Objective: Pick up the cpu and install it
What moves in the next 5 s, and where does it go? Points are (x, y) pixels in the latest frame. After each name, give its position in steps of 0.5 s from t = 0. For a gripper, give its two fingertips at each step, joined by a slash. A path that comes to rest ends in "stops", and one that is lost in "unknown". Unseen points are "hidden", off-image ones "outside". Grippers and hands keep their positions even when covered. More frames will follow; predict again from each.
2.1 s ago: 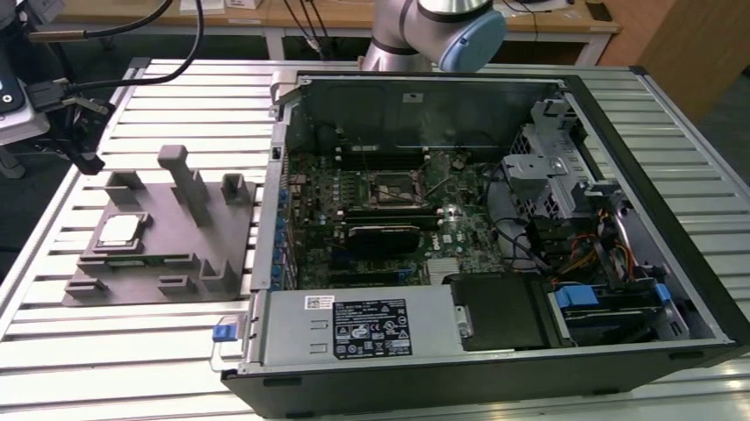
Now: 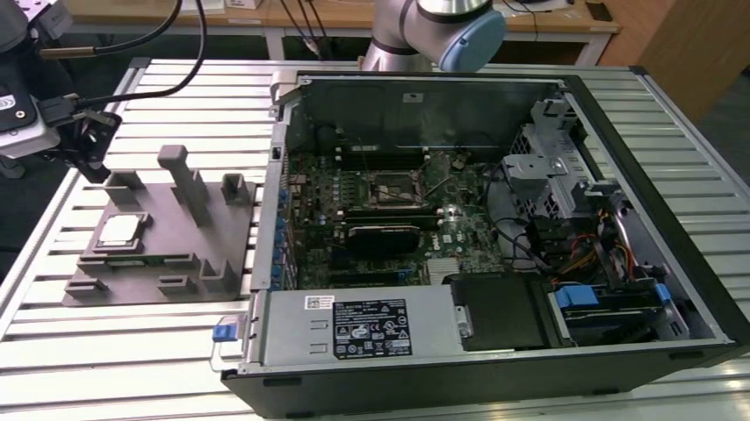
gripper: (103, 177)/(102, 177) (104, 179)/(104, 179) (106, 182)/(106, 182) (107, 185)/(106, 185) (107, 189)/(107, 189) (107, 192)/(107, 191) (108, 194)/(108, 194) (109, 197)/(109, 197) (110, 199)/(110, 199) (111, 202)/(110, 202) (112, 205)/(112, 205)

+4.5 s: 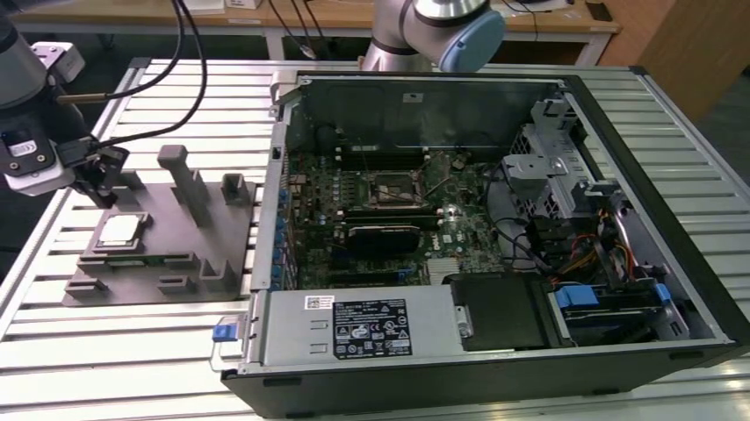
gripper: (111, 202)/(110, 202) (112, 205)/(112, 205) (113, 208)/(113, 208) (114, 212)/(114, 212) (116, 215)/(115, 215) (117, 217)/(116, 217) (118, 219)/(117, 219) (119, 221)/(118, 221) (120, 223)/(119, 223) stops

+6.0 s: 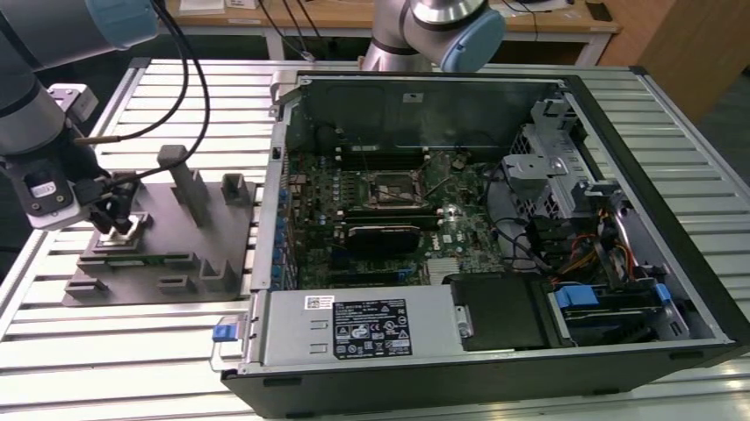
gripper: (125, 228)/(115, 228) (131, 229)/(109, 228) (137, 228)/(102, 227) (139, 229)/(100, 228) stops

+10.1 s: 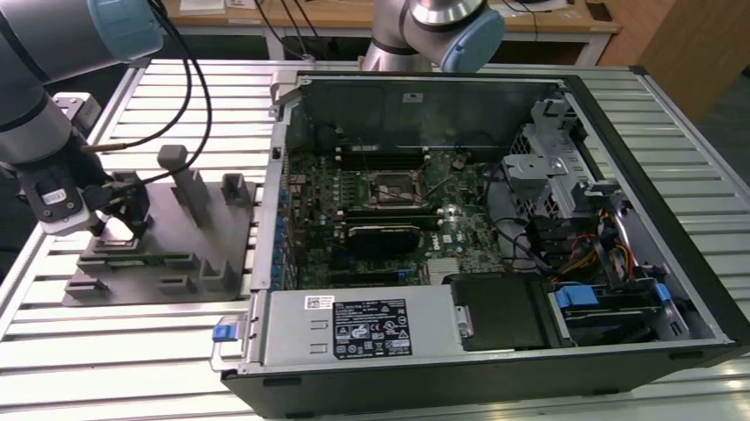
silver square CPU: (120, 229) (120, 229) (120, 229) (120, 229) (120, 229) (119, 228) (117, 226) (113, 222) (109, 218) (104, 213) (99, 207)
gripper: (141, 230)/(104, 230) (141, 230)/(104, 230) (142, 231)/(105, 230) (141, 231)/(105, 231) (139, 231)/(108, 231) (139, 231)/(108, 231) (138, 229)/(106, 228) (134, 224)/(102, 224) (131, 220)/(98, 220) (127, 215)/(94, 214) (123, 209)/(89, 209)

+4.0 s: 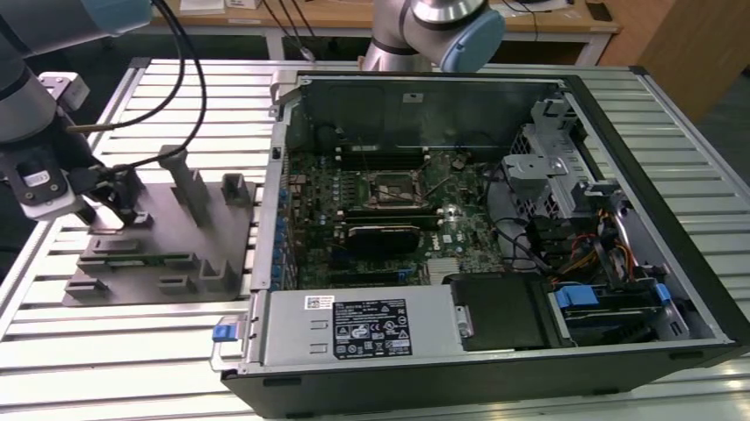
silver square CPU: (109, 218) (104, 213) (99, 207) (95, 201) (91, 196) (88, 192) (84, 187) (79, 182) (73, 176) (67, 169) (61, 162)
gripper: (131, 220)/(98, 220) (127, 215)/(94, 214) (123, 209)/(89, 209) (119, 204)/(84, 204) (115, 199)/(80, 198) (111, 194)/(76, 193) (108, 189)/(71, 189) (104, 184)/(67, 183) (100, 178)/(63, 178) (96, 171)/(57, 171) (91, 165)/(52, 164)

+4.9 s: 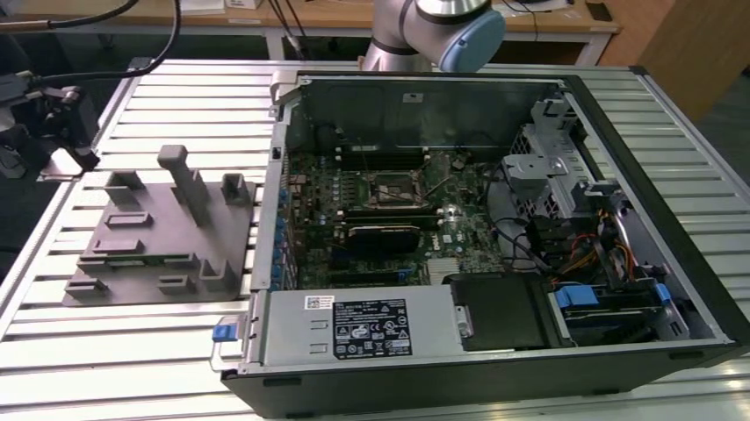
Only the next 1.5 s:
silver square CPU: (62, 164) (56, 156) (50, 149) (43, 141)
gripper: (92, 166)/(53, 166) (87, 159)/(47, 159) (82, 152)/(41, 152) (76, 144)/(35, 144)

